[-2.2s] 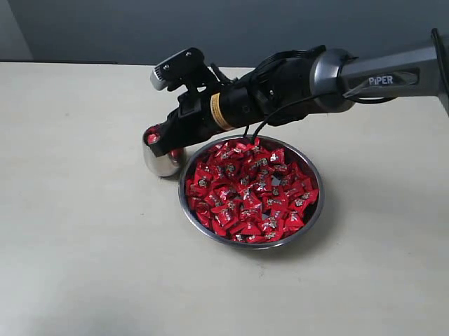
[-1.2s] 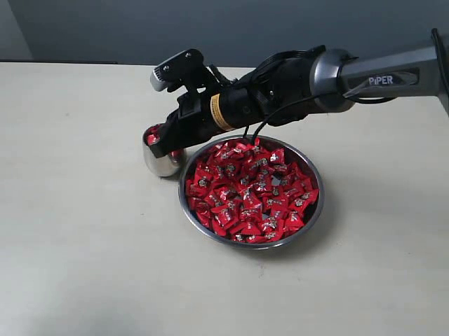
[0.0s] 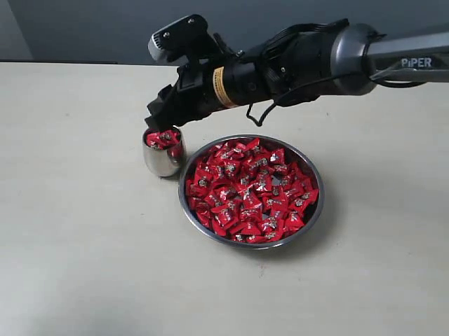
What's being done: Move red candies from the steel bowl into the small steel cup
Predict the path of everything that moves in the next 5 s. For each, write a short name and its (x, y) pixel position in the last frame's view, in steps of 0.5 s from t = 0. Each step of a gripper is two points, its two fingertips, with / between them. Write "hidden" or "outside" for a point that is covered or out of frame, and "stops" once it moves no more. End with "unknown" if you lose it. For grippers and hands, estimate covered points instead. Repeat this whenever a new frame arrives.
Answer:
robot's right gripper: (148, 110)/(164, 99) (145, 36)/(166, 27) (257, 13)/(257, 13) outside outside (393, 11)/(393, 11) (403, 7)/(403, 7) outside outside outside outside

